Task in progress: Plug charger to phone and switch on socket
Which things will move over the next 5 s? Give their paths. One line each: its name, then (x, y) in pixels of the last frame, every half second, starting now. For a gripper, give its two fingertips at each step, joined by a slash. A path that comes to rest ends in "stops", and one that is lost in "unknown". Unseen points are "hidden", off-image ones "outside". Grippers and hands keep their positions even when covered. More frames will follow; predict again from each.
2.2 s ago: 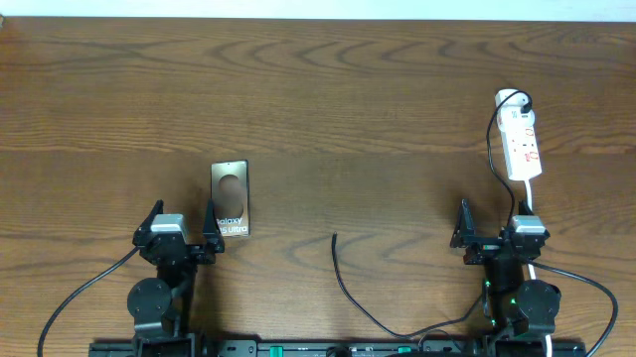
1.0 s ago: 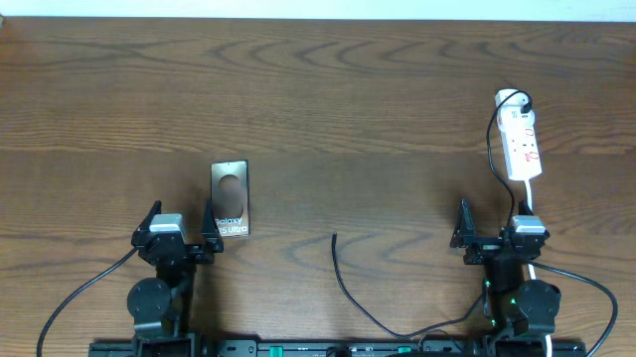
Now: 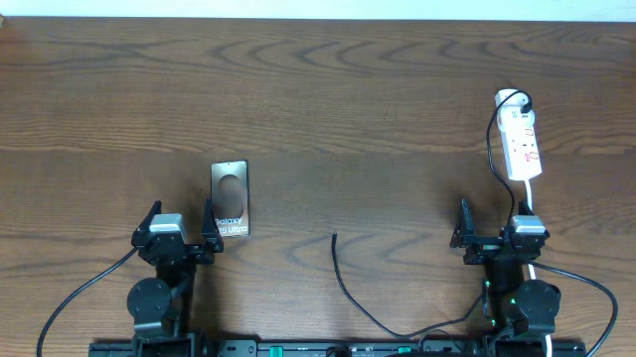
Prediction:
robot's left gripper: (162, 203)/(209, 202) (162, 203)/(208, 202) (154, 193)/(203, 192) (161, 156)/(208, 154) (191, 157)/(198, 157) (177, 165)/(227, 160) (191, 177)/(240, 173) (196, 186)/(243, 181) (198, 190)/(244, 186) stops

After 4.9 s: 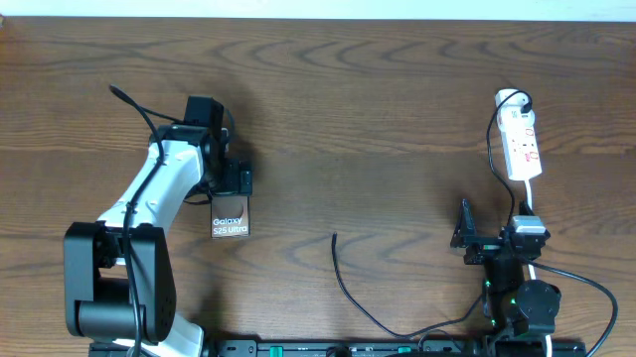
robot's left gripper: (198, 190)/(244, 189) (202, 196)/(248, 194) (203, 198)/(248, 196) (212, 195)/(256, 195) (210, 194)/(255, 194) (211, 200)/(255, 200) stops

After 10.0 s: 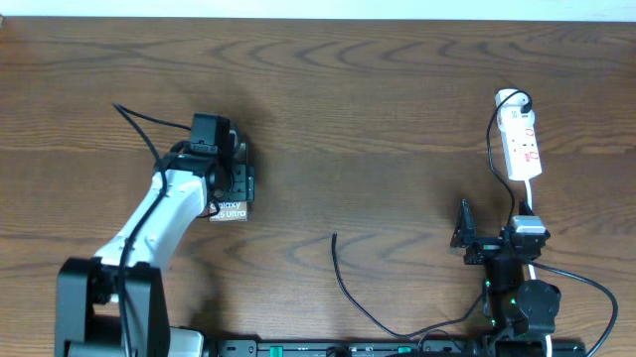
Galaxy S25 Ultra phone: (229, 182) (228, 186) (229, 194) (230, 198) stops
robot's left gripper: (211, 186)/(247, 186) (210, 187)/(246, 187) (214, 200)/(248, 201) (214, 203)/(248, 204) (214, 203)/(248, 203) (211, 204)/(251, 204) (210, 203)/(253, 204) (210, 202)/(253, 203) (210, 200)/(254, 201) (213, 196)/(257, 195) (213, 196)/(257, 195)

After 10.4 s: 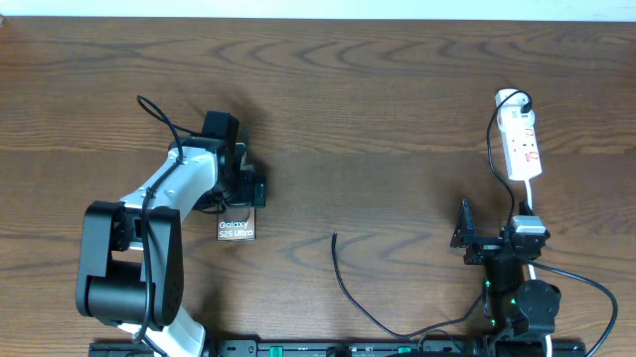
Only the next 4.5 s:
Galaxy S25 Ultra phone: (237, 202) (235, 202) (232, 202) (232, 202) (233, 201) (233, 195) (292, 178) (322, 124) (320, 101) (318, 99)
robot's left gripper: (215, 203)/(259, 202) (212, 202)/(256, 202) (216, 202)/(251, 202) (217, 202)/(250, 202) (217, 201)/(250, 202) (218, 195)/(251, 195) (286, 180)/(308, 171) (324, 130)/(327, 100) (319, 115)/(318, 76) (318, 114)/(317, 75)

